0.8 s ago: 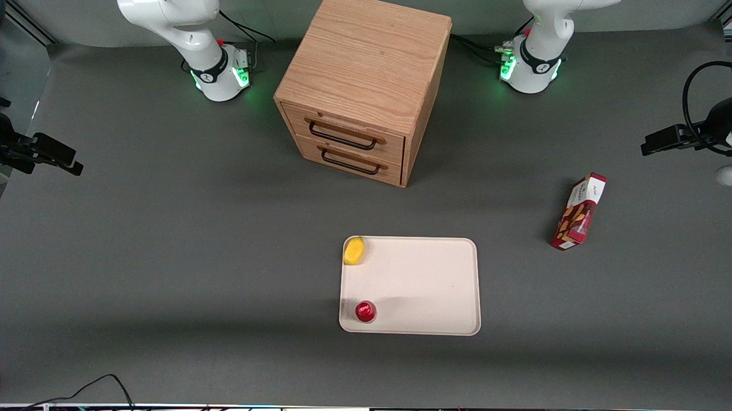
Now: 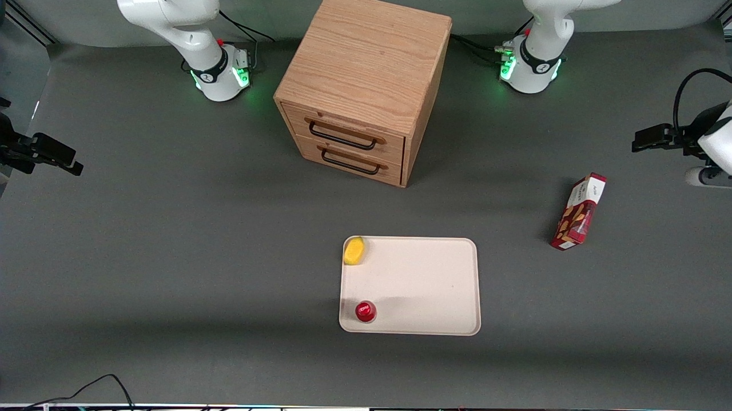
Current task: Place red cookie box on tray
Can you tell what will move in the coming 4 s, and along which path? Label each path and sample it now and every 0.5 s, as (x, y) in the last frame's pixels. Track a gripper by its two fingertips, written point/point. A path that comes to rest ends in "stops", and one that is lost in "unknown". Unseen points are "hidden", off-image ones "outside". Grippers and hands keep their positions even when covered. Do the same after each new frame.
red cookie box: (579, 212) (579, 212) (579, 212) (584, 212) (564, 218) (523, 228) (488, 253) (471, 274) (468, 276)
right gripper: (698, 162)/(711, 178) (632, 192)/(655, 208) (586, 207)/(611, 221) (578, 209)/(600, 221) (558, 218)/(580, 225) (516, 235)/(539, 234) (480, 261)/(503, 256) (463, 278)/(487, 275) (562, 255)/(591, 257)

